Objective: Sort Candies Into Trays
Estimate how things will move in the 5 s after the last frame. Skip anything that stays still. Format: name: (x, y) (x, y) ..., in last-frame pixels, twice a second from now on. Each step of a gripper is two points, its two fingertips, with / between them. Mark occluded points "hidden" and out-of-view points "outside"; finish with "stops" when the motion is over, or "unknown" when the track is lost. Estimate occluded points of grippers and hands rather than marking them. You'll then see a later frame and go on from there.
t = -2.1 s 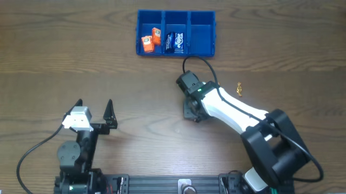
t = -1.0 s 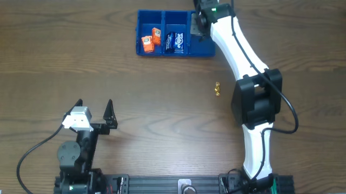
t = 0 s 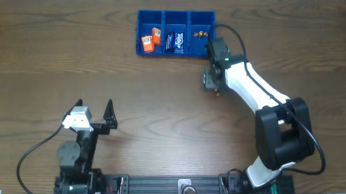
gold-wrapped candy: (217, 89) (217, 89) hidden hidden hidden hidden hidden (208, 37) stops
robot's right gripper: (209, 81)/(227, 82) (209, 87)/(225, 88) (212, 88)/(221, 88) (213, 88)/(217, 88) (207, 37)/(212, 37) (198, 26)/(205, 26) (202, 30)/(218, 30) (238, 66)/(255, 69) (232, 86)/(247, 88) (233, 89)/(243, 90) (235, 87)/(238, 87)

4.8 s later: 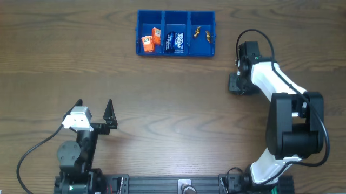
robot's right gripper: (237, 88)/(241, 89) (222, 42)/(226, 42) (204, 26)/(207, 27) (190, 24)/(214, 24) (263, 32)/(298, 38) (241, 95)/(270, 95) (236, 100)/(264, 98) (240, 98)/(270, 98) stops

